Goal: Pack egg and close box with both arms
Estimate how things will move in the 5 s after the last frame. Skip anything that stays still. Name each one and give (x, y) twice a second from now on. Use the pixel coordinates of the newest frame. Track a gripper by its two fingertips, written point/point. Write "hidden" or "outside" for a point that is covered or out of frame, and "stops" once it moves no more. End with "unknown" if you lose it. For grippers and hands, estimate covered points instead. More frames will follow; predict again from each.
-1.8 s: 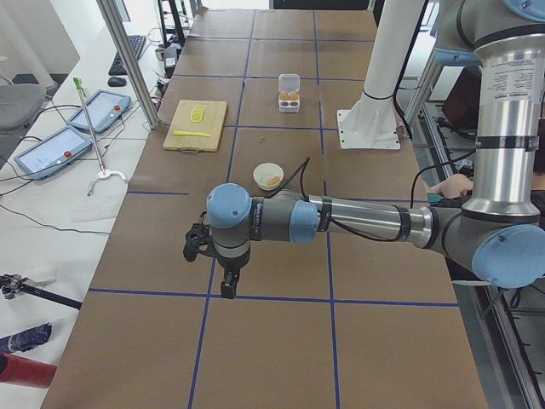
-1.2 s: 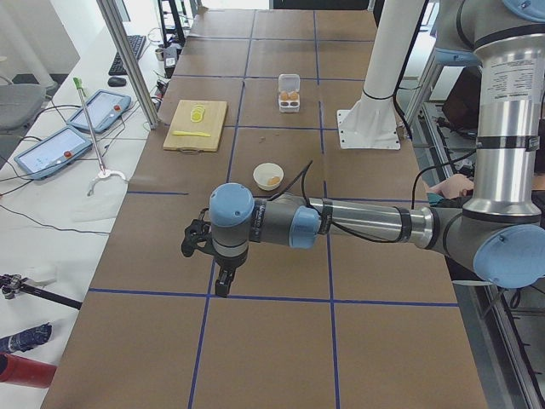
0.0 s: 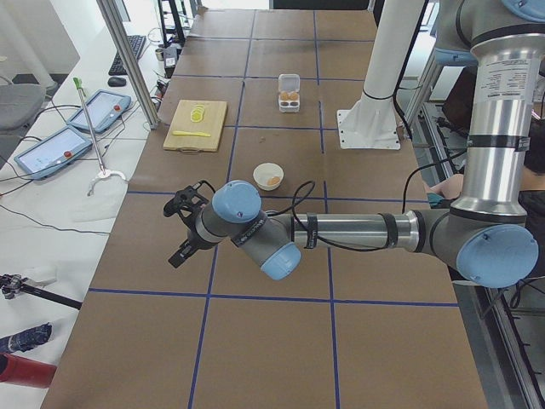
robot's left gripper: (177, 260)/(200, 238) (199, 228)/(218, 209) (227, 197)/(237, 176) (249, 181)/(253, 161) (265, 177)/(264, 162) (269, 180)/(267, 166) (270, 183)/(268, 169) (272, 184)/(270, 170) (275, 184)/(273, 171) stops

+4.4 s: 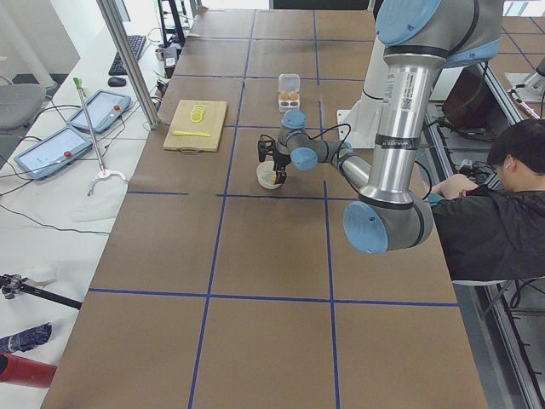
brown egg: (274, 177) (271, 174) (268, 172) (265, 169) (262, 143) (259, 118) (266, 102) (281, 96) (288, 95) (290, 100) (292, 102)
robot's left gripper: (277, 185)/(275, 171) (277, 184)/(276, 172) (276, 182)/(275, 173) (268, 176)/(268, 167) (256, 154)/(259, 145) (252, 121)/(258, 113) (264, 104)/(271, 97) (281, 97)/(290, 93) (288, 96)/(297, 94) stops

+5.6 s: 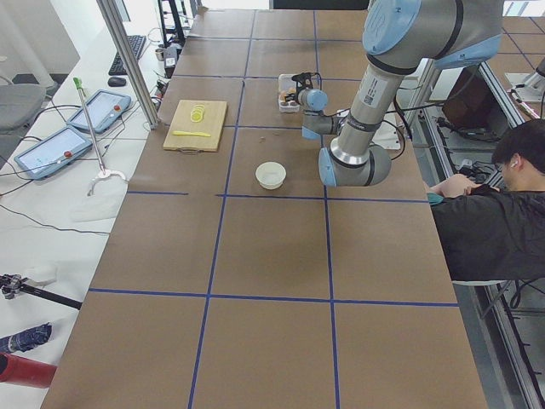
robot's left gripper: (289, 96)/(298, 94) (288, 95)/(300, 93) (286, 91)/(302, 84) (284, 91)/(297, 77) (263, 103)/(273, 89) (225, 131)/(237, 118) (201, 175)/(212, 160) (199, 224)/(210, 204) (190, 265)/(205, 241) (205, 297)/(220, 268) (223, 300)/(237, 271)
robot's right gripper: (271, 1)/outside (271, 1)/outside (271, 1)/outside (271, 1)/outside (271, 1)/outside (270, 1)/outside (270, 1)/outside (270, 1)/outside (270, 0)/outside (268, 1)/outside (268, 14)/(266, 8)

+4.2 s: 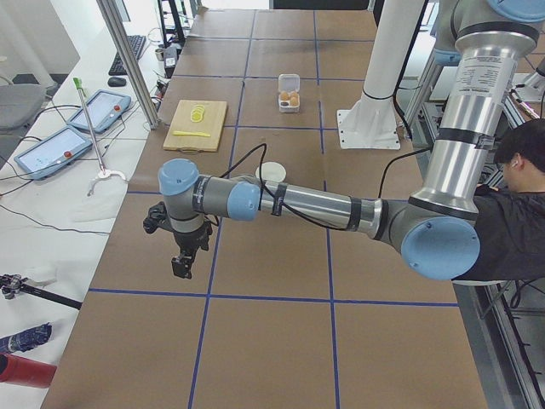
robot's left gripper: (191, 282)/(207, 256) (217, 302)/(231, 272) (225, 298)/(238, 268) (225, 294)/(238, 264) (224, 293)/(237, 263) (222, 292)/(236, 263) (223, 292)/(236, 263) (224, 293)/(237, 264) stops
robot's right gripper: (269, 0)/outside (267, 6)/outside (270, 23)/(268, 17) (276, 48)/(275, 42) (282, 70)/(282, 64) (286, 83)/(286, 77) (286, 84)/(285, 79) (279, 79)/(280, 72) (273, 62)/(272, 54) (271, 35)/(267, 27) (276, 11)/(271, 2)

